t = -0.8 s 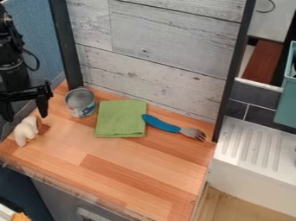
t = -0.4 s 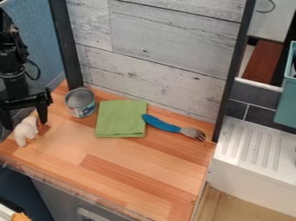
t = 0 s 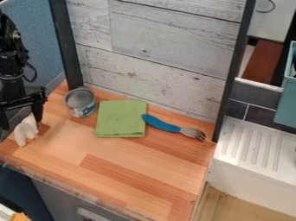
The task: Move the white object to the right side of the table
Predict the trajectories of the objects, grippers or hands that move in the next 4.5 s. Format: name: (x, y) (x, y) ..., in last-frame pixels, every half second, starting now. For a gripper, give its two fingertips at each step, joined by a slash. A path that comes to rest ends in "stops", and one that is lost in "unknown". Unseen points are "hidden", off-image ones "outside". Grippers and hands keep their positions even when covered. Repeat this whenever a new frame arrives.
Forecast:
white plush toy: (27, 130) (26, 128) (27, 128) (31, 130) (41, 125) (75, 126) (132, 147) (144, 156) (146, 156) (147, 156)
black robot gripper: (6, 130)/(38, 121) (8, 133)/(39, 126) (14, 136)/(40, 130) (22, 138)/(42, 133) (31, 133)/(52, 129) (64, 133)/(87, 131) (121, 151)/(143, 153) (133, 159)/(153, 163) (128, 154)/(155, 160) (120, 140)/(151, 146)

